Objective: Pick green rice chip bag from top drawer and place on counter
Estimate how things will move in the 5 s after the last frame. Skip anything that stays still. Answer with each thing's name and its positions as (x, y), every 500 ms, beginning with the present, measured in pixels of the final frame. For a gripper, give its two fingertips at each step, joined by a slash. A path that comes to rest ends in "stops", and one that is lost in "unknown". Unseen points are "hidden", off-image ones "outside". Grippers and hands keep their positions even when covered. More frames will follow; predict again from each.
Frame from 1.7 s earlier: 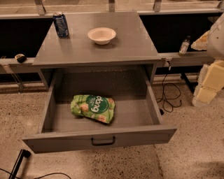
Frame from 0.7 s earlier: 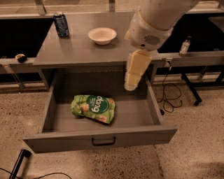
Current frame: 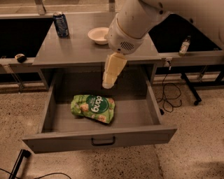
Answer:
green rice chip bag: (93, 108) (93, 108) (93, 108) (93, 108) (93, 108) (93, 108) (93, 108) (93, 108) (93, 102) (96, 93) (109, 83)
robot gripper: (107, 87)/(105, 38) (100, 89)/(101, 46) (92, 91)/(97, 55) (92, 98)/(96, 64) (91, 104)/(95, 74) (91, 109)/(94, 82) (91, 113)/(95, 89) (92, 116)/(95, 97) (91, 110)/(93, 99) (94, 100)/(95, 92) (108, 90)/(109, 81)

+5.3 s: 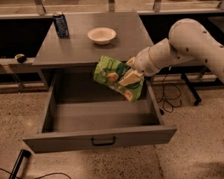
green rice chip bag: (119, 78) (120, 71) (125, 55) (132, 39) (134, 34) (134, 36) (133, 37) (133, 37) stops
robot gripper: (118, 84)/(119, 74) (119, 77)/(120, 67) (124, 60)/(125, 51) (127, 43)/(128, 35) (128, 37)/(129, 29) (127, 37)/(128, 30) (127, 37)/(127, 30) (126, 37)/(127, 28) (125, 37)/(128, 24) (125, 35)/(129, 24) (124, 33)/(130, 23)

